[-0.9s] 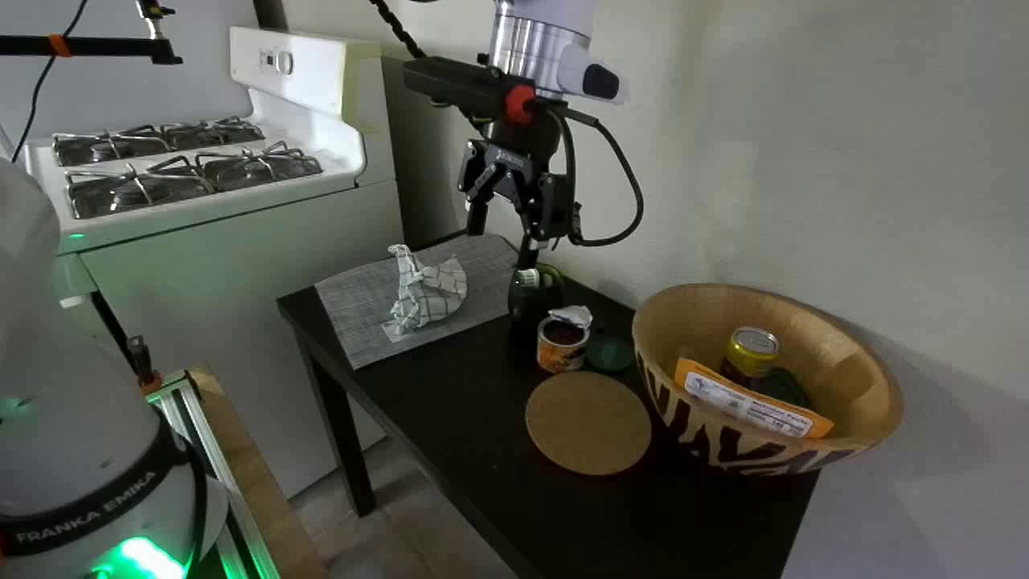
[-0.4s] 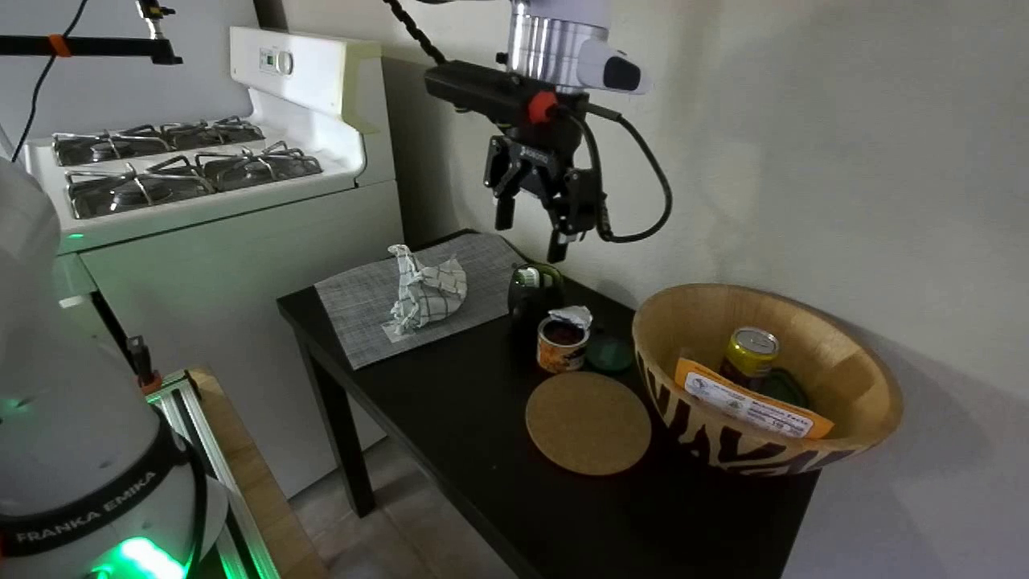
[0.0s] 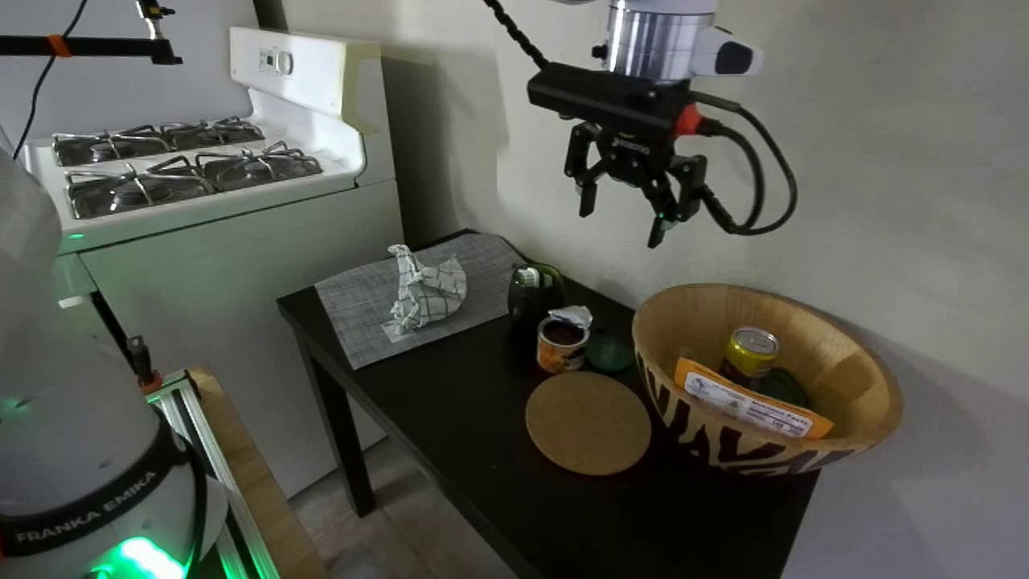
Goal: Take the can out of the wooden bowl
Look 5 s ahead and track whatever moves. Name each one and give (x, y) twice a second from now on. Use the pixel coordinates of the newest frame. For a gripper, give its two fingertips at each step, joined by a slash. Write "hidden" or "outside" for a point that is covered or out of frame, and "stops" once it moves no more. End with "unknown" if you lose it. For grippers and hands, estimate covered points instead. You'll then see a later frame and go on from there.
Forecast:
yellow drink can: (741, 378) (741, 378) (741, 378) (741, 378) (741, 378) (741, 378) (741, 378) (741, 378) (741, 374) (740, 367) (724, 315)
gripper: (652, 245)/(588, 218) (706, 250)/(633, 223) (726, 272)/(652, 239) (778, 340)/(692, 301) (813, 345)/(725, 313) (826, 340)/(740, 316) (794, 353)/(720, 333) (789, 357)/(720, 338) (774, 357)/(727, 344) (778, 347)/(730, 335) (771, 295)/(721, 286)

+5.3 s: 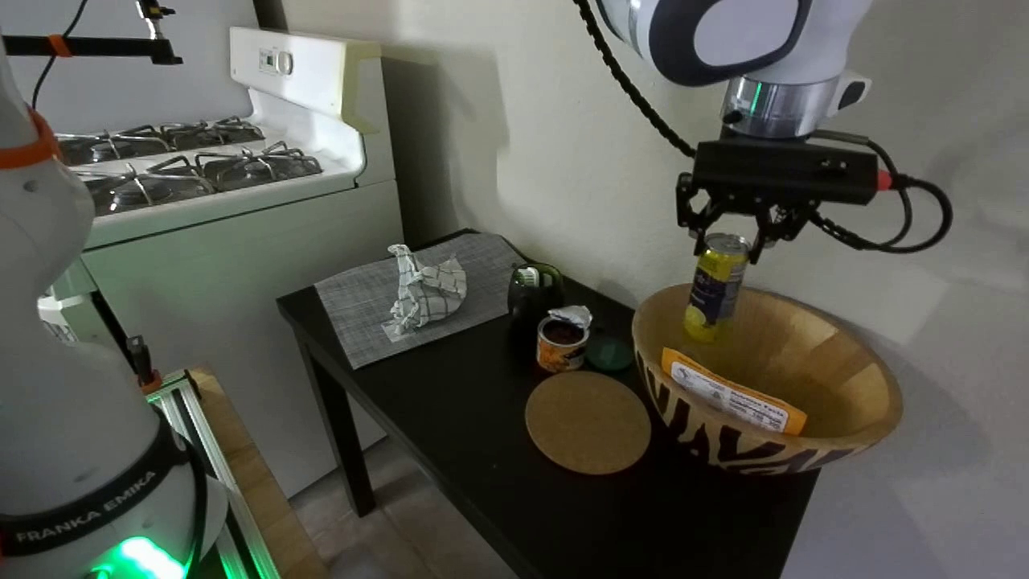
yellow drink can: (715, 288) (657, 209) (568, 185) (509, 194) (487, 204) (496, 210) (498, 222) (495, 237) (494, 249) (497, 256) (497, 259)
gripper: (750, 261)/(701, 255) (688, 174)/(641, 176) (587, 145)/(547, 148) (523, 161)/(488, 164) (503, 177)/(470, 180) (507, 178)/(475, 181) (524, 196)/(493, 200) (512, 213)/(482, 216) (509, 228)/(480, 230) (513, 232)/(485, 235) (522, 225)/(480, 230)

